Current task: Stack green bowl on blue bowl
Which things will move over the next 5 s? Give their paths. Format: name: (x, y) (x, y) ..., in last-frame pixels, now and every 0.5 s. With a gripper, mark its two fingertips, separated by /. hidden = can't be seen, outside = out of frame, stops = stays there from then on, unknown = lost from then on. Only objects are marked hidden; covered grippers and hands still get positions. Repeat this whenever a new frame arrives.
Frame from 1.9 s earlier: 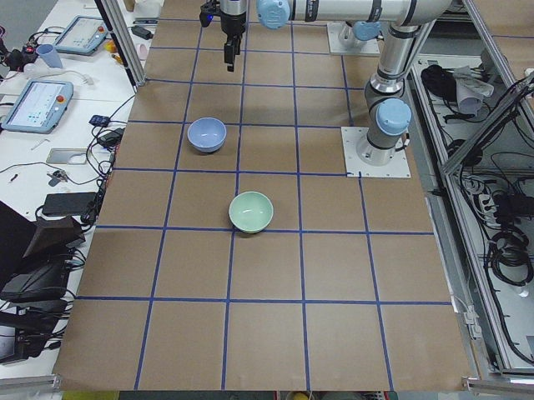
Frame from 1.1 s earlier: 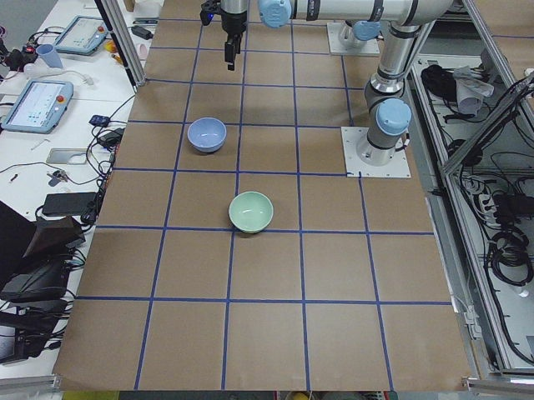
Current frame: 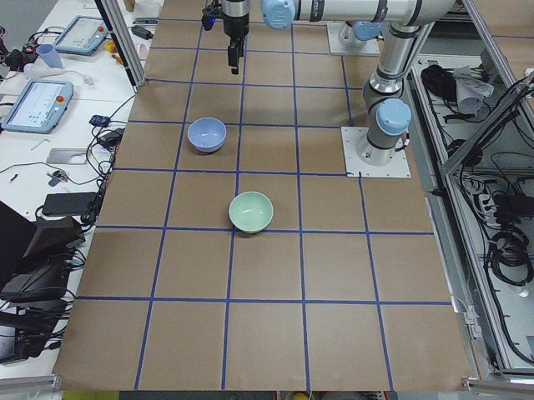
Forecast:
robot's left gripper: (235, 75)/(240, 59) (235, 100)/(238, 82) (241, 137)/(244, 116) (246, 181)/(251, 158) (245, 207)/(251, 184) (246, 228)/(252, 204) (246, 239)/(250, 214) (251, 245)/(253, 220) stops

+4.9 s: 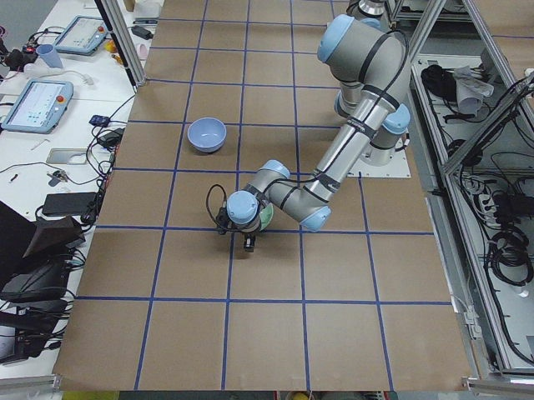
green bowl: (251, 212) (251, 212) (253, 211) (255, 211) (255, 204) (255, 196) (243, 175) (227, 149) (211, 123) (205, 115) (203, 115)
robot's left gripper: (252, 244)/(255, 222) (254, 240)/(255, 227) (256, 233)/(256, 229) (256, 232)/(257, 228) (256, 229)/(256, 226) (255, 219)/(255, 216) (244, 197)/(245, 194) (227, 169)/(228, 167) (213, 144)/(213, 142) (207, 134)/(207, 131) (206, 136)/(206, 133)

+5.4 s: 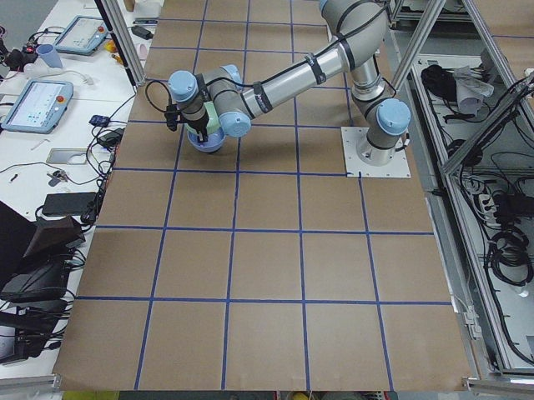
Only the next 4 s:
green bowl: (203, 119) (203, 123) (205, 128) stops
robot's left gripper: (207, 138)/(206, 136) (208, 140)/(208, 138) (209, 142)/(209, 137) (208, 146)/(207, 125) (208, 124)/(210, 104) (219, 83)/(223, 67) (235, 65)/(239, 50) (246, 64)/(250, 49) (240, 59)/(244, 43)

